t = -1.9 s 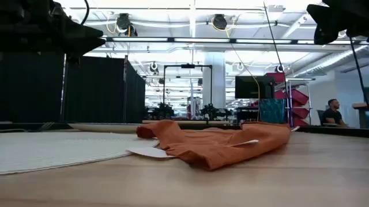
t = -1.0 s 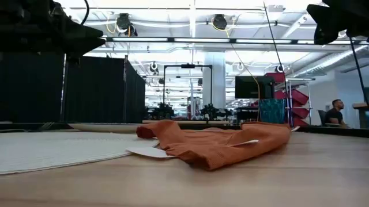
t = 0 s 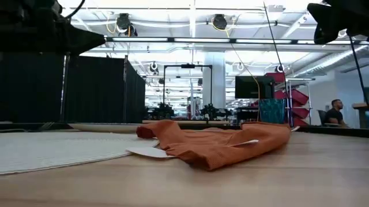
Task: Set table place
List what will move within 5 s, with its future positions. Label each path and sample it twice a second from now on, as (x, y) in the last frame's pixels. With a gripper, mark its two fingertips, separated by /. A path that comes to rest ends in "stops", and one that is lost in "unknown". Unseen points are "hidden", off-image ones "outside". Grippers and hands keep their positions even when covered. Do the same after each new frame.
round white woven placemat: (61, 149) (61, 149) (61, 149) (61, 149) (61, 149) (61, 149) (68, 154) (86, 162) (124, 168) (138, 169) (144, 170)
orange cloth napkin: (218, 142) (218, 142) (218, 142) (218, 142) (218, 142) (218, 142) (220, 142) (229, 143) (265, 144) (276, 144) (280, 144)
left gripper: (104, 36)/(106, 41) (104, 34)/(106, 41) (109, 8)/(108, 18) (127, 68)/(134, 69) (71, 82)/(81, 82) (38, 117)/(46, 117) (44, 138)/(50, 137) (70, 140)/(77, 139) (114, 141)/(119, 140) (135, 134)/(140, 133) (143, 115)/(147, 112)
right gripper: (309, 3)/(307, 7) (322, 1)/(306, 7) (298, 6)/(292, 21) (268, 6)/(267, 20) (207, 14)/(208, 28) (199, 7)/(198, 16) (213, 0)/(210, 5) (223, 0)/(219, 1) (242, 0)/(240, 0) (241, 29)/(244, 37) (237, 52)/(242, 62)

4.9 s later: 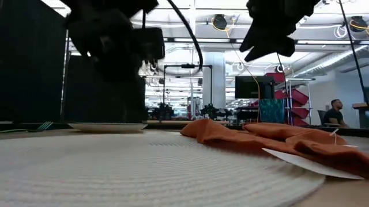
left gripper: (142, 121)/(146, 119) (145, 89)/(150, 86) (119, 95)/(126, 93) (99, 101)/(106, 101) (83, 106)/(91, 108) (80, 109)/(89, 112) (82, 104)/(92, 105) (85, 101)/(94, 100) (85, 103)/(93, 103) (84, 105)/(92, 106) (88, 107)/(91, 108)
right gripper: (239, 51)/(244, 61) (228, 57)/(233, 66) (223, 55)/(227, 66) (202, 57)/(206, 69) (180, 60)/(184, 72) (151, 67)/(155, 70) (141, 85)/(146, 91) (138, 105)/(143, 111) (140, 120)/(144, 121) (140, 124)/(144, 124) (141, 125)/(145, 126)

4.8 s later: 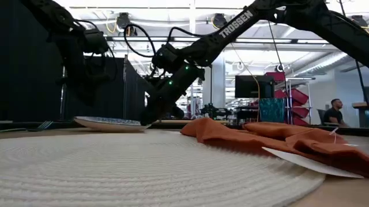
blue patterned plate: (112, 124) (114, 122) (118, 119) (122, 116) (123, 115) (130, 112) (140, 81) (120, 43) (92, 61) (92, 94) (90, 120)
left gripper: (84, 104)/(92, 106) (94, 111)/(89, 111) (102, 113)/(90, 113) (106, 109)/(97, 112) (108, 106)/(100, 111) (117, 98)/(108, 103) (123, 76)/(114, 82) (92, 37)/(91, 51) (90, 53)/(82, 65) (95, 85)/(84, 98) (97, 109)/(84, 121)
right gripper: (141, 125)/(145, 125) (142, 127)/(146, 127) (143, 128)/(147, 129) (143, 129)/(147, 130) (137, 95)/(141, 97) (176, 44)/(180, 47) (195, 54)/(199, 56) (224, 32)/(228, 35) (228, 24)/(232, 27) stops

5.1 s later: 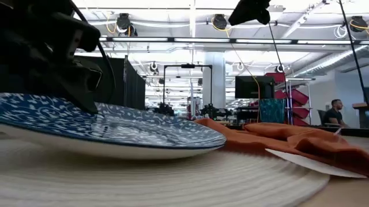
round white woven placemat: (148, 170) (151, 171) (155, 171) stops
blue patterned plate: (89, 125) (88, 133) (87, 142) stops
left gripper: (97, 113)/(84, 125) (88, 119)/(66, 128) (79, 126)/(48, 131) (96, 105)/(72, 109) (120, 78)/(106, 82) (130, 70)/(123, 73) (127, 76)/(121, 79) (129, 73)/(123, 78) stops
right gripper: (228, 21)/(232, 25) (228, 21)/(232, 25) (228, 21)/(232, 25) (216, 44)/(220, 48) (201, 72)/(205, 75) (196, 96)/(201, 99) (216, 110)/(224, 113) (241, 117)/(250, 119) (256, 121)/(262, 121) (263, 123)/(268, 122) (261, 124)/(266, 123)

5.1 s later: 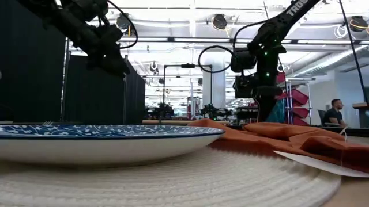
orange cloth napkin: (285, 144) (285, 144) (277, 131) (269, 118) (261, 105) (237, 106) (213, 107) (204, 103) (201, 102) (199, 101) (196, 100)
left gripper: (130, 73)/(123, 78) (130, 73)/(124, 78) (131, 72)/(125, 77) (131, 71)/(125, 76) (131, 71)/(126, 76) (150, 66)/(144, 72) (168, 62)/(161, 67) (172, 56)/(167, 61) (172, 60)/(169, 64) (173, 65)/(171, 68) (174, 68)/(171, 70)
right gripper: (261, 124)/(266, 124) (265, 133)/(269, 133) (251, 99)/(255, 99) (237, 64)/(241, 65) (224, 30)/(228, 32) (210, 40)/(214, 42) (197, 51)/(200, 52) (191, 42)/(194, 44) (189, 40)/(192, 42) (187, 38)/(190, 40) (184, 35)/(188, 37)

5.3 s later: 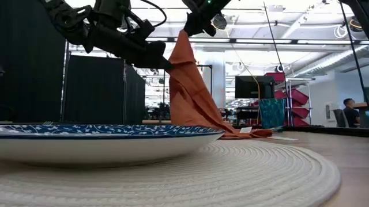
orange cloth napkin: (195, 99) (195, 99) (175, 95) (152, 84) (121, 90) (118, 91) (117, 91) (117, 91) (117, 91) (126, 88) (135, 84)
left gripper: (173, 66)/(171, 69) (171, 63)/(170, 66) (149, 37)/(148, 41) (136, 8)/(135, 11) (127, 22)/(126, 25) (122, 26)/(121, 30) (121, 29)/(119, 32) (120, 29)/(118, 32) (120, 29)/(118, 32) (124, 36)/(121, 40) (127, 44)/(125, 48)
right gripper: (183, 33)/(186, 36) (182, 32)/(186, 35) (184, 32)/(189, 36) (188, 52)/(193, 57) (180, 82)/(185, 88) (176, 114)/(183, 118) (161, 110)/(165, 112) (162, 116)/(167, 117) (164, 122)/(168, 123) (166, 91)/(170, 92) (168, 60)/(172, 60)

